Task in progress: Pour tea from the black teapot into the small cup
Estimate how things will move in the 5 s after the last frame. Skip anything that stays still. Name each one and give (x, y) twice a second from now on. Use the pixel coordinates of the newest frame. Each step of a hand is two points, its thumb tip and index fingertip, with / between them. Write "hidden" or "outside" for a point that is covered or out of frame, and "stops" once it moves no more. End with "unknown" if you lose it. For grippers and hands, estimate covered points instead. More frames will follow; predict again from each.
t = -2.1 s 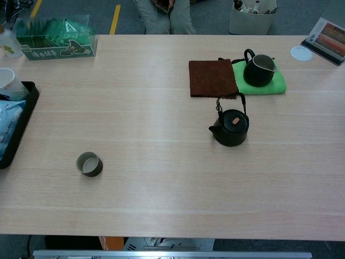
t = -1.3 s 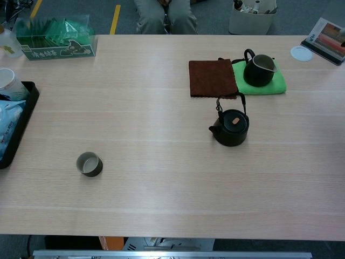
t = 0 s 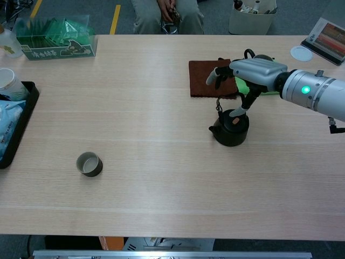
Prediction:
black teapot: (231, 125) (231, 125) (231, 126) (232, 128) (232, 128) (232, 128) (233, 130) (234, 132) (235, 135) (238, 140) (240, 128)
right robot hand: (231, 115)/(208, 84) (231, 124)/(209, 94) (246, 132)/(221, 100) (260, 141)/(233, 106) (257, 149)/(238, 127) (255, 157)/(238, 135) (258, 165)/(242, 142) (262, 170)/(249, 153) (254, 162)/(255, 146) (243, 150)/(259, 132) (244, 135)/(264, 115)
human hand on the left: (171, 10)/(172, 22) (172, 10)/(173, 22) (172, 10)/(174, 22) (171, 9)/(173, 22) (171, 9)/(172, 22) (166, 6)/(170, 16) (160, 3)/(162, 12) stops

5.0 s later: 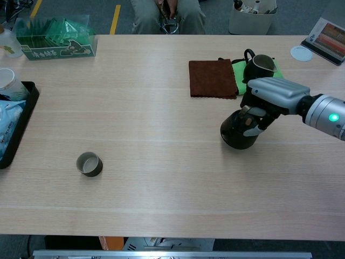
black teapot: (240, 127) (245, 113) (249, 109) (254, 102) (265, 96) (275, 91) (281, 92) (284, 93) (286, 93) (285, 93) (287, 90)
small dark cup: (89, 164) (89, 164) (89, 164) (89, 164) (89, 164) (89, 164) (89, 164) (89, 164) (89, 164) (90, 163) (104, 150)
left robot hand: outside outside outside outside outside (31, 163)/(51, 124) (59, 174)/(78, 142) (79, 177)/(98, 149) (85, 176)/(99, 154) (86, 174)/(97, 152) (99, 161)/(112, 139)
right robot hand: (244, 134)/(264, 114) (241, 114)/(275, 94) (243, 100)/(282, 89) (249, 88)/(287, 81) (259, 82)/(298, 75) (269, 78)/(310, 70) (274, 78)/(315, 70) (278, 79)/(319, 71) (280, 79)/(322, 71) (280, 79)/(322, 71) (281, 75)/(324, 68)

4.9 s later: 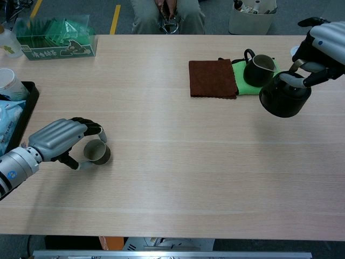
black teapot: (286, 91) (288, 87) (290, 83) (291, 82) (290, 82) (273, 84) (242, 90) (217, 98) (198, 103) (188, 104) (182, 104)
small dark cup: (97, 152) (131, 142) (150, 139) (158, 134) stops
left robot hand: (92, 163)/(105, 141) (126, 153)/(139, 132) (145, 149)/(158, 129) (154, 144)/(165, 123) (152, 141)/(166, 114) (128, 127)/(143, 90) (71, 110)/(80, 64) (41, 109)/(45, 56) (35, 114)/(38, 60) (34, 115)/(36, 60) (32, 115)/(33, 60)
right robot hand: (281, 76)/(323, 69) (284, 71)/(327, 64) (286, 67)/(330, 59) (288, 65)/(332, 57) (286, 65)/(331, 57) (268, 68)/(311, 59) (233, 76)/(270, 67) (204, 87)/(235, 77) (184, 94)/(209, 84) (170, 99)/(192, 88) (162, 104)/(180, 92)

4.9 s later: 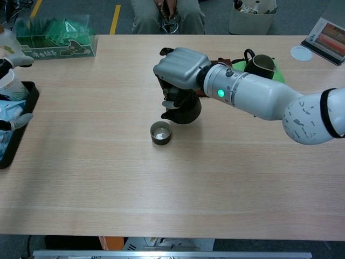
black teapot: (182, 104) (180, 104) (180, 102) (180, 99) (180, 97) (180, 101) (182, 104) (197, 99) (226, 105) (243, 115) (244, 121)
left robot hand: (32, 115)/(33, 60) (32, 114)/(32, 59) (33, 114)/(33, 59) (34, 114)/(34, 59) (34, 114)/(34, 60) (34, 115)/(34, 61) (37, 115)/(39, 62) (40, 116)/(43, 62) (44, 118)/(49, 65) (49, 121)/(54, 70) (49, 124)/(55, 73)
right robot hand: (163, 104)/(181, 92) (160, 107)/(177, 95) (160, 108)/(175, 95) (161, 106)/(175, 93) (161, 105)/(176, 92) (160, 107)/(176, 94) (162, 105)/(182, 93) (182, 92)/(207, 83) (215, 97)/(243, 87) (233, 106)/(259, 99) (234, 113)/(260, 107)

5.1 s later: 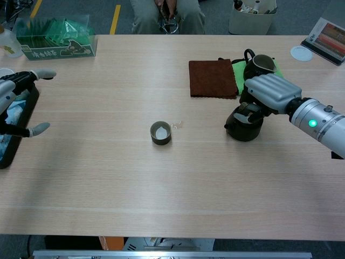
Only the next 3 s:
left robot hand: (49, 124)/(56, 74) (51, 126)/(58, 76) (52, 126)/(59, 76) (51, 126)/(59, 76) (49, 122)/(56, 72) (39, 111)/(45, 59) (19, 107)/(20, 51)
right robot hand: (234, 115)/(260, 109) (236, 120)/(260, 114) (239, 129)/(251, 113) (241, 129)/(243, 113) (245, 122)/(227, 79) (275, 98)/(257, 43) outside
human hand on the left: (162, 5)/(162, 12) (162, 5)/(162, 12) (163, 5)/(163, 12) (168, 7)/(168, 15) (171, 10)/(173, 18) (175, 25)/(174, 31) (167, 29)/(166, 34)
human hand on the right: (171, 10)/(171, 19) (171, 10)/(171, 19) (172, 11)/(172, 19) (177, 11)/(178, 19) (181, 14)/(182, 22) (178, 27)/(185, 32) (170, 29)/(178, 35)

